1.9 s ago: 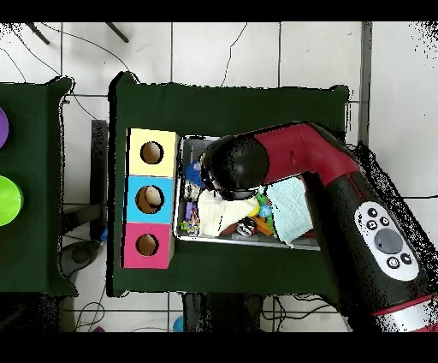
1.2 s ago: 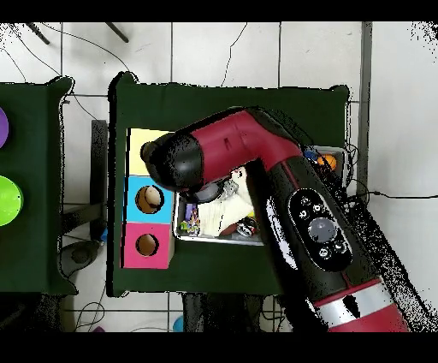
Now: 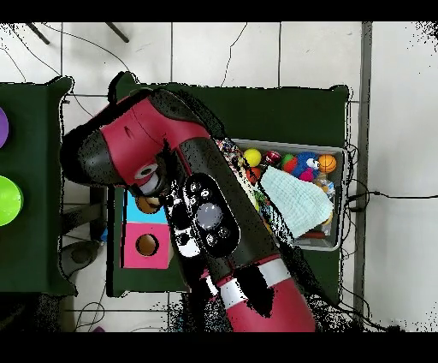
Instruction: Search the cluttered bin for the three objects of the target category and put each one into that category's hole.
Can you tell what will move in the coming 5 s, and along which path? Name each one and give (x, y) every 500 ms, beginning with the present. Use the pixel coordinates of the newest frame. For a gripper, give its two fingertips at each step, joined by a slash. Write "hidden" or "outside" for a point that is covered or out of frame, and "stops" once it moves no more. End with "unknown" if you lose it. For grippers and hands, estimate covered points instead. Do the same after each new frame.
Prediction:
gripper: (183, 179)/(187, 175) (181, 182)/(185, 178) (176, 191)/(180, 187) (172, 196)/(176, 192) (167, 206)/(171, 202) (162, 205)/(167, 202) (159, 197)/(163, 193) (165, 197)/(169, 194) (172, 198)/(176, 195) (168, 201)/(173, 198) (160, 206)/(164, 203)

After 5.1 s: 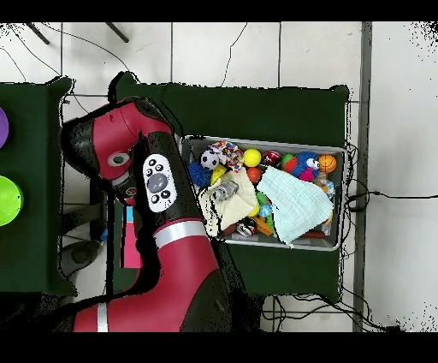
gripper: (160, 206)/(164, 203) (160, 206)/(165, 203) (159, 205)/(171, 197) (159, 206)/(172, 198) (159, 207)/(171, 200) (151, 214)/(164, 206) (149, 212)/(163, 205) (162, 200)/(175, 193) (186, 165)/(200, 159) (229, 141)/(246, 137) (272, 134)/(290, 131)

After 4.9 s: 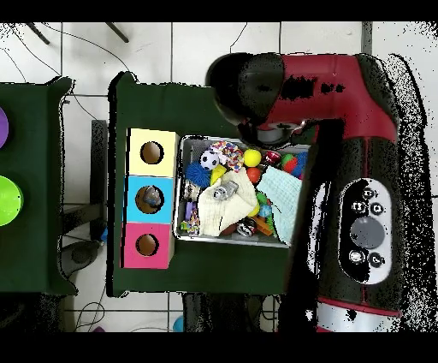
gripper: (260, 137)/(278, 133) (292, 129)/(309, 126) (293, 130)/(309, 126) (287, 134)/(303, 129) (291, 141)/(306, 136) (292, 146)/(307, 141) (293, 144)/(307, 138) (302, 142)/(315, 136) (311, 140)/(324, 133) (311, 144)/(323, 136) (309, 150)/(320, 143)

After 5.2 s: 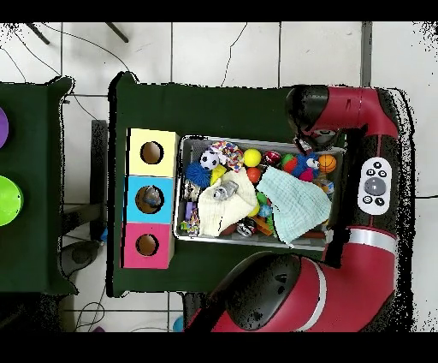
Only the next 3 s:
gripper: (312, 152)/(323, 144) (322, 155)/(334, 147) (321, 158)/(332, 150) (317, 163)/(328, 156) (314, 168)/(325, 161) (316, 178)/(327, 171) (316, 181)/(328, 174)

